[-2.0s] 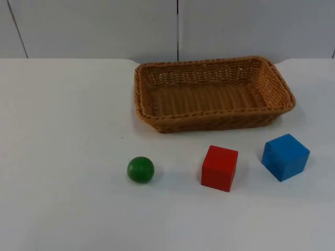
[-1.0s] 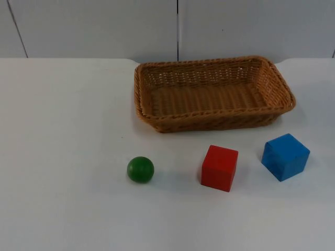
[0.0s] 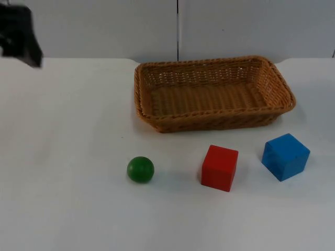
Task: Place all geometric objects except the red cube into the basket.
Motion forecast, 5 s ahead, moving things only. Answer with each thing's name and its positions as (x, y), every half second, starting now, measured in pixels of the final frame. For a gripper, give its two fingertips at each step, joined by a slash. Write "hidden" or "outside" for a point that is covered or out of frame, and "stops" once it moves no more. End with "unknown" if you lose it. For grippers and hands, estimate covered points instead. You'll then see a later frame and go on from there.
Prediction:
green ball: (141, 169) (141, 169) (140, 169) (136, 165) (147, 111) (178, 47) (200, 75) (195, 102) (166, 113) stops
blue cube: (285, 157) (285, 157) (285, 157) (285, 157) (285, 157) (285, 157) (285, 157) (285, 157) (285, 157) (285, 157) (285, 148)
left gripper: (38, 66)/(0, 55) (146, 147)/(87, 133) (157, 164)/(112, 152) (150, 166)/(121, 158) (161, 111)/(132, 105) (191, 48)/(164, 43) (213, 74)/(186, 67) (223, 71)/(180, 62) (224, 10)/(169, 1) outside outside
right gripper: outside outside outside outside outside outside outside outside outside (315, 87)/(334, 56) (304, 97)/(324, 68)

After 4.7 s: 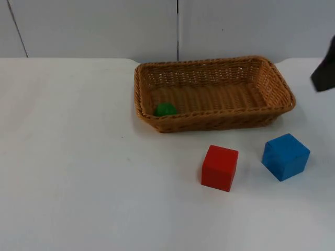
blue cube: (285, 157) (284, 143) (283, 128) (289, 69) (281, 5) (252, 36) (234, 76) (224, 84) (220, 87) stops
right gripper: (315, 87)/(334, 56) (297, 103)/(316, 76) (279, 120)/(298, 95) (276, 75)/(294, 61) (271, 9)/(288, 0) (239, 41)/(256, 25) (221, 78)/(241, 62) outside outside outside outside

